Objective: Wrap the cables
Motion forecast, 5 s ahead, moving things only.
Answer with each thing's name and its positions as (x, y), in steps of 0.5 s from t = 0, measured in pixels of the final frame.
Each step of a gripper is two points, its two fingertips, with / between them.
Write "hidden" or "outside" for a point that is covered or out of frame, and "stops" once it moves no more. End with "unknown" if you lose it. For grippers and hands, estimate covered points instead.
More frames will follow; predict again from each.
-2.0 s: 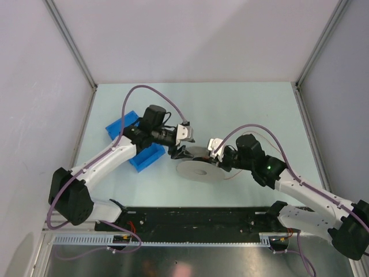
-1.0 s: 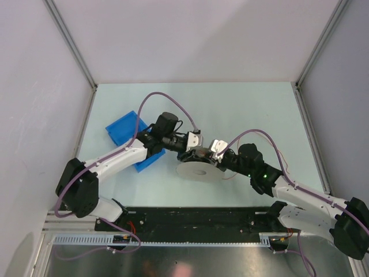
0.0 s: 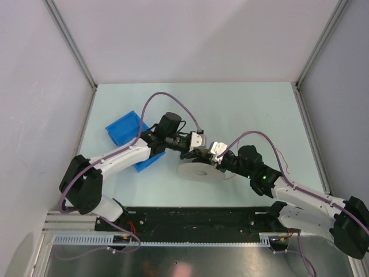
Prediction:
white cable spool: (200, 165) (200, 164) (201, 163) (201, 162) (201, 162) (201, 162) (201, 163) (201, 163) (202, 162) (198, 155) (191, 143)
thin orange cable: (241, 158) (241, 157) (240, 157) (240, 157) (240, 157) (239, 158) (239, 158) (239, 158) (239, 158) (236, 158) (230, 158)
robot's left gripper: (205, 153)/(205, 157) (205, 155)/(205, 155) (206, 155)/(206, 155) (206, 153)/(206, 153) (206, 153)/(206, 153) (206, 153)/(206, 153) (206, 151)/(206, 156) (207, 150)/(207, 153) (208, 153)/(208, 153) (200, 148)/(200, 148) (191, 130)/(191, 130)
robot's right gripper: (204, 156)/(204, 156) (205, 155)/(205, 154) (211, 160)/(214, 153) (212, 157)/(217, 145) (208, 157)/(211, 147) (207, 155)/(207, 151) (207, 152)/(207, 152) (207, 152)/(207, 152) (207, 151)/(207, 151) (217, 158)/(222, 143) (227, 155)/(234, 141)

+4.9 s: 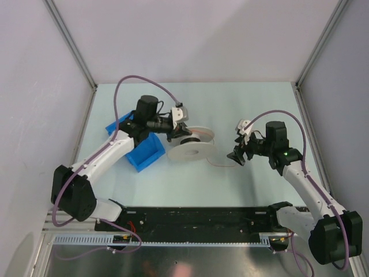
white cable spool: (191, 144) (189, 136) (188, 136) (185, 137) (188, 125) (186, 99) (184, 102) (190, 121) (191, 126) (190, 122) (187, 93)
thin orange cable: (231, 159) (225, 151) (224, 148) (223, 147) (225, 139) (220, 137) (215, 134) (217, 130) (223, 122) (227, 113) (203, 107)
robot's left gripper: (192, 133)/(192, 133) (188, 125)/(188, 125) (187, 125)/(187, 125) (183, 127)/(183, 127) (184, 127)/(184, 127) (175, 86)/(175, 86) (170, 90)/(170, 90) (183, 109)/(183, 109) (189, 114)/(189, 114) (186, 109)/(186, 109) (176, 74)/(176, 74)
robot's right gripper: (227, 155)/(234, 141) (225, 165)/(228, 150) (214, 162)/(214, 157) (225, 151)/(225, 151) (228, 150)/(228, 150) (220, 140)/(220, 140) (207, 134)/(207, 134) (204, 116)/(204, 116) (209, 103)/(209, 103) (233, 100)/(238, 94) (229, 120)/(243, 104)

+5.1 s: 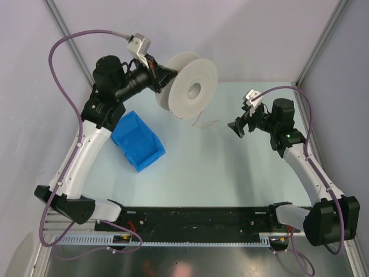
white cable spool: (187, 86) (185, 57) (182, 62) (176, 73) (180, 104) (191, 127) (191, 125) (188, 115) (184, 98) (178, 80) (175, 73)
thin orange cable: (197, 105) (194, 94) (195, 94) (191, 102) (189, 119) (196, 115) (200, 113) (201, 111) (195, 103) (188, 89) (186, 84)
robot's left gripper: (176, 71)/(176, 71) (168, 43)/(168, 43) (167, 45)/(167, 45) (162, 60)/(162, 60) (171, 94)/(171, 94) (188, 117)/(188, 117) (193, 122)/(193, 122) (181, 103)/(181, 103) (172, 84)/(172, 84) (162, 71)/(162, 71) (157, 68)/(157, 68)
robot's right gripper: (228, 124)/(241, 108) (215, 133)/(225, 115) (202, 126)/(202, 126) (206, 147)/(206, 147) (203, 137)/(203, 137) (207, 107)/(207, 107) (226, 101)/(226, 101) (226, 107)/(226, 107) (223, 117)/(230, 101) (211, 123)/(221, 109) (202, 120)/(213, 109)

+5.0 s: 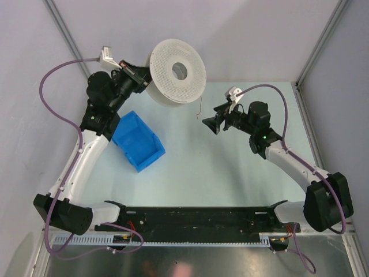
white cable spool: (175, 73) (172, 77) (168, 83) (164, 89) (165, 99) (173, 114) (179, 122) (180, 126) (176, 126) (178, 127) (185, 127)
thin orange cable: (186, 84) (183, 89) (180, 95) (176, 101) (174, 109) (177, 122) (180, 124) (181, 125) (178, 126) (180, 126) (186, 126)
robot's left gripper: (157, 68)/(157, 68) (157, 67)/(157, 67) (154, 72)/(154, 72) (147, 85)/(147, 85) (149, 94)/(149, 94) (160, 106)/(160, 106) (173, 112)/(173, 112) (173, 114)/(173, 114) (171, 115)/(171, 115) (177, 118)/(177, 118) (181, 120)/(181, 120)
robot's right gripper: (203, 120)/(213, 109) (197, 117)/(205, 110) (197, 117)/(197, 117) (199, 138)/(199, 138) (194, 145)/(194, 145) (191, 143)/(191, 143) (178, 134)/(178, 134) (181, 118)/(181, 118) (183, 117)/(183, 117) (185, 117)/(185, 117) (196, 117)/(196, 117)

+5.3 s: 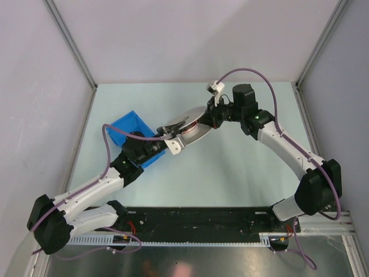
white cable spool: (189, 126) (189, 127) (188, 127) (188, 127) (189, 127) (189, 126) (197, 117) (205, 106) (207, 99) (206, 91) (207, 89)
thin orange cable: (191, 126) (191, 126) (190, 127) (191, 127) (191, 127) (191, 126) (199, 117) (206, 107) (208, 99) (208, 92) (209, 91)
robot's left gripper: (186, 122)/(186, 122) (186, 123)/(186, 123) (186, 124)/(186, 124) (187, 124)/(187, 124) (187, 124)/(187, 124) (187, 124)/(187, 124) (196, 116)/(196, 116) (210, 103)/(210, 103) (211, 98)/(211, 98) (211, 95)/(211, 99) (210, 101)/(210, 109)
robot's right gripper: (198, 120)/(198, 120) (198, 121)/(198, 121) (198, 121)/(198, 121) (198, 121)/(198, 121) (199, 121)/(199, 121) (199, 121)/(199, 121) (207, 113)/(207, 113) (217, 101)/(217, 101) (217, 96)/(217, 96) (218, 91)/(218, 91) (220, 87)/(220, 88)

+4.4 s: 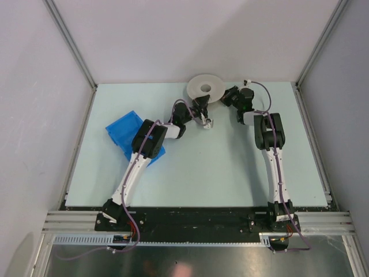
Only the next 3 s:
robot's left gripper: (211, 97)/(211, 98) (210, 100)/(210, 108) (209, 99)/(210, 107) (208, 103)/(209, 111) (209, 94)/(210, 103) (192, 65)/(200, 84) (161, 90)/(177, 101)
robot's right gripper: (216, 93)/(216, 93) (220, 88)/(220, 88) (223, 91)/(224, 93) (232, 97)/(234, 100) (239, 96)/(245, 104) (245, 78)/(260, 81) (251, 106)/(271, 102)

